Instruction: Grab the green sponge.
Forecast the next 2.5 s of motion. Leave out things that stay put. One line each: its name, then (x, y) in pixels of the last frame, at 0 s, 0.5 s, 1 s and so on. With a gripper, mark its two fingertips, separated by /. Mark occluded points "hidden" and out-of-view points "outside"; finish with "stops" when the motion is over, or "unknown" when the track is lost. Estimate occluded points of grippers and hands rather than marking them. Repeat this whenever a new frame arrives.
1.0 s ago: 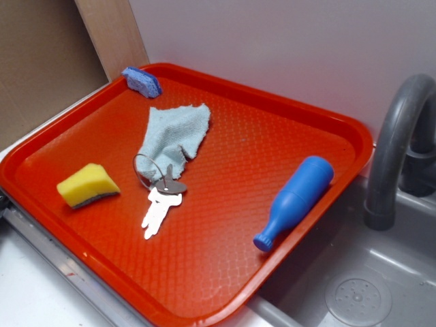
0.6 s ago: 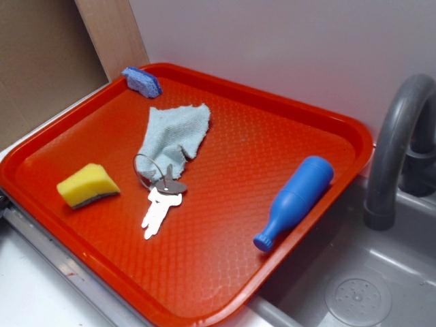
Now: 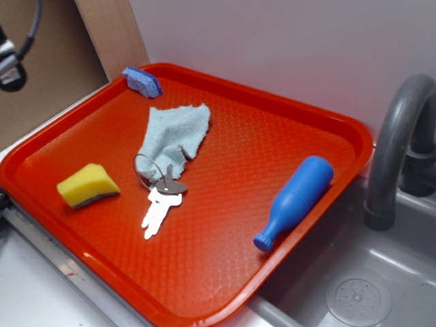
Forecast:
yellow sponge with dark green scouring pad: (88, 186) (88, 186) (88, 186) (83, 161) (76, 118) (70, 84)
robot's right gripper: outside/(3, 61) (18, 90)/(42, 110) (61, 146)/(82, 168) (90, 179)/(107, 205) (78, 170)/(91, 189) (75, 53)/(93, 61)

